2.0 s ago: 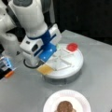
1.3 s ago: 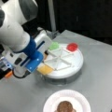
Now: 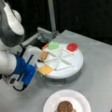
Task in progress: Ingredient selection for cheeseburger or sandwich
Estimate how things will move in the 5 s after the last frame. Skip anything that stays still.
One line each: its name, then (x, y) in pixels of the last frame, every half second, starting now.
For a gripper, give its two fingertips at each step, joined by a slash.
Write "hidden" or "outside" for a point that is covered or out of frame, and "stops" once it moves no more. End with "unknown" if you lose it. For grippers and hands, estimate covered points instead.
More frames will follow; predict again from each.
gripper: (33, 75)/(41, 61) (34, 75)/(41, 62) (34, 74)/(39, 61) (35, 75)/(38, 62) (38, 76)/(40, 63) (40, 74)/(42, 62) (41, 74)/(42, 61) (41, 74)/(42, 61) (41, 74)/(42, 63) (43, 72)/(43, 69) (44, 72)/(44, 72)

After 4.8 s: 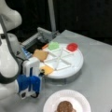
yellow cheese slice: (46, 70) (44, 71) (42, 71) (45, 72) (47, 76) (51, 83) (55, 93) (57, 100) (60, 106) (62, 108) (63, 109)
gripper: (44, 72)/(44, 72) (42, 73)/(42, 72) (40, 73)/(40, 73) (42, 74)/(42, 74) (45, 77)/(46, 77) (50, 84)/(51, 83) (55, 94)/(55, 93) (56, 99)/(56, 98) (61, 106)/(61, 105) (63, 107)/(63, 106) (63, 108)/(64, 107)

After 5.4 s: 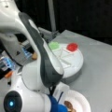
gripper: (63, 109)/(63, 108) (63, 109)/(63, 109) (63, 109)/(63, 109) (63, 110)/(63, 109) (63, 110)/(63, 109) outside/(66, 104) outside/(67, 101) outside/(66, 96) (58, 104)/(68, 87) (59, 87)/(68, 73) (57, 72)/(68, 60)

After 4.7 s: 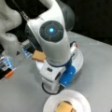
gripper: (59, 82)/(68, 68) (57, 69)/(68, 58) (55, 62)/(66, 53) (54, 58)/(65, 50) (54, 59)/(64, 51) (56, 58)/(65, 51) (55, 59)/(65, 52) (54, 61)/(64, 53) (54, 61)/(64, 54) (54, 61)/(64, 54) (53, 63)/(62, 55)

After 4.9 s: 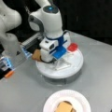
brown bread slice: (40, 55) (40, 55) (40, 58) (39, 61) (39, 61) (39, 62) (39, 62) (39, 62) (40, 64) (40, 65) (43, 68)
green lettuce leaf: hidden hidden hidden hidden hidden hidden (46, 50) (45, 50) (44, 51) (43, 52) (40, 55)
red tomato slice: (72, 47) (72, 47) (68, 46) (65, 45) (65, 45) (64, 45) (64, 45) (63, 45) (62, 44) hidden hidden
gripper: (53, 62)/(63, 55) (54, 63)/(62, 56) (54, 63)/(62, 55) (53, 63)/(60, 54) (53, 63)/(60, 54) (53, 63)/(59, 54) (55, 62)/(59, 53) (57, 61)/(59, 52) (58, 61)/(58, 52) (58, 61)/(57, 53) (60, 62)/(56, 54)

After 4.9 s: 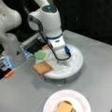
brown bread slice: (43, 68) (43, 68) (44, 69) stops
gripper: (60, 62)/(56, 54) (60, 62)/(56, 54) (61, 62)/(56, 54) (62, 62)/(56, 55) (62, 62)/(56, 55) (61, 62)/(57, 54) (61, 62)/(57, 54) (60, 61)/(56, 52) (61, 59)/(57, 51) (59, 56)/(59, 47) (57, 58)/(59, 48)

